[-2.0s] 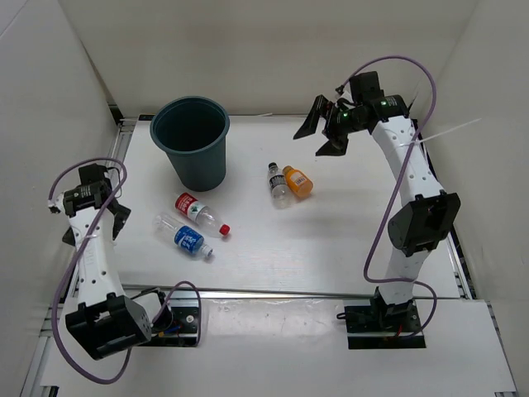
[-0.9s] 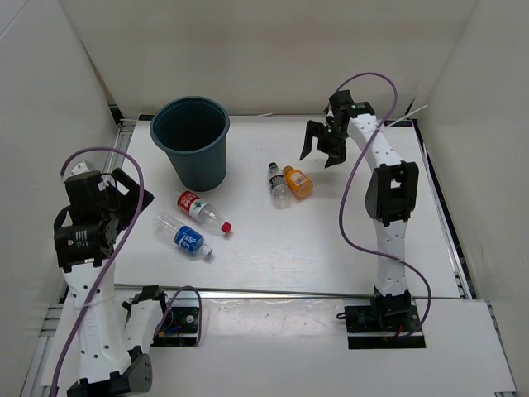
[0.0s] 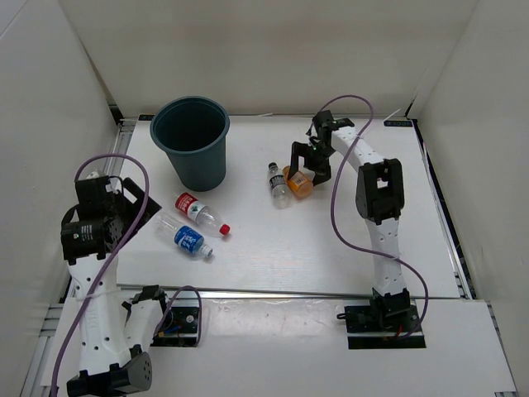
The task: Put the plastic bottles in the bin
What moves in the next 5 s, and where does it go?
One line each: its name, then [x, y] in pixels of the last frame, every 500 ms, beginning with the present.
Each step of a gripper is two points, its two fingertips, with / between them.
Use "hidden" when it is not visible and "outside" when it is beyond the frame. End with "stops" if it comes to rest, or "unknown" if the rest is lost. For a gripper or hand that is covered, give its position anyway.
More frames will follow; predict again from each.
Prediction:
orange juice bottle: [298, 182] [302, 184] [296, 148] [249, 104] [236, 93] [226, 95] [219, 99] [214, 106] [202, 135] hidden hidden
robot's left gripper: [135, 230]/[158, 206] [140, 233]/[162, 210] [143, 229]/[165, 206] [150, 223]/[171, 202] [151, 223]/[174, 203] [153, 216]/[177, 197] [162, 217]/[189, 202] [161, 210]/[190, 198] [157, 205]/[186, 192] [157, 202]/[184, 186] [153, 204]/[179, 186]
robot's right gripper: [289, 180]/[311, 186] [290, 184]/[306, 189] [284, 148]/[297, 157] [241, 97]/[245, 109] [225, 89]/[228, 103] [213, 94]/[218, 107] [208, 97]/[215, 107] [201, 102]/[214, 112] [217, 90]/[235, 97] [275, 125]/[296, 131] [270, 176]/[291, 178]

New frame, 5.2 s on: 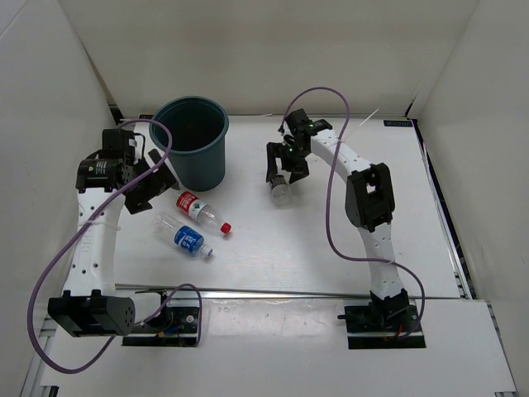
small clear bottle with black label: [279, 185] [277, 182] [263, 122] [237, 76] [209, 93] [205, 103] [189, 136] hidden hidden hidden hidden
clear bottle with blue label: [183, 236] [183, 236] [183, 236] [183, 236] [183, 236] [183, 236] [183, 236] [183, 236] [183, 236] [183, 238] [163, 210]
robot's left gripper: [151, 205]/[177, 187] [150, 208]/[176, 190] [149, 211]/[176, 193] [151, 219]/[178, 202] [156, 228]/[183, 213] [154, 227]/[182, 212] [153, 223]/[181, 208] [150, 222]/[173, 200] [172, 249]/[182, 222] [172, 251]/[183, 227] [165, 240]/[173, 222]
robot's right gripper: [268, 181]/[290, 183] [271, 192]/[284, 194] [261, 110]/[268, 119] [223, 82]/[225, 93] [203, 90]/[206, 102] [198, 93]/[203, 108] [192, 100]/[204, 118] [252, 63]/[265, 80] [303, 96]/[317, 114] [334, 94]/[345, 112] [332, 108]/[343, 127]

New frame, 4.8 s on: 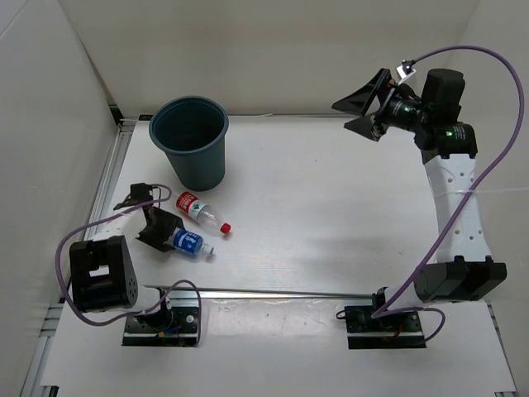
clear bottle with blue label: [182, 240] [141, 173] [146, 106] [181, 120] [185, 132] stops
clear bottle with red label: [203, 213] [203, 213] [203, 213] [203, 213] [203, 213] [203, 213] [203, 214] [199, 218] [193, 226] [133, 137] [177, 112]
robot's left gripper: [173, 247]/[182, 230] [127, 178]/[135, 156] [130, 101]/[139, 80] [157, 101]/[178, 81] [131, 153]/[145, 125] [171, 229]/[182, 204] [187, 225]/[201, 203] [190, 230]/[206, 210] [189, 234]/[200, 221] [118, 130]/[130, 111] [151, 105]/[169, 89]
robot's right gripper: [333, 105]/[344, 123] [332, 109]/[343, 128] [331, 114]/[341, 132] [342, 124]/[352, 141] [341, 133]/[350, 150] [340, 138]/[348, 155] [339, 139]/[348, 155] [339, 140]/[348, 155] [338, 141]/[346, 158] [336, 146]/[345, 163] [337, 136]/[345, 154]

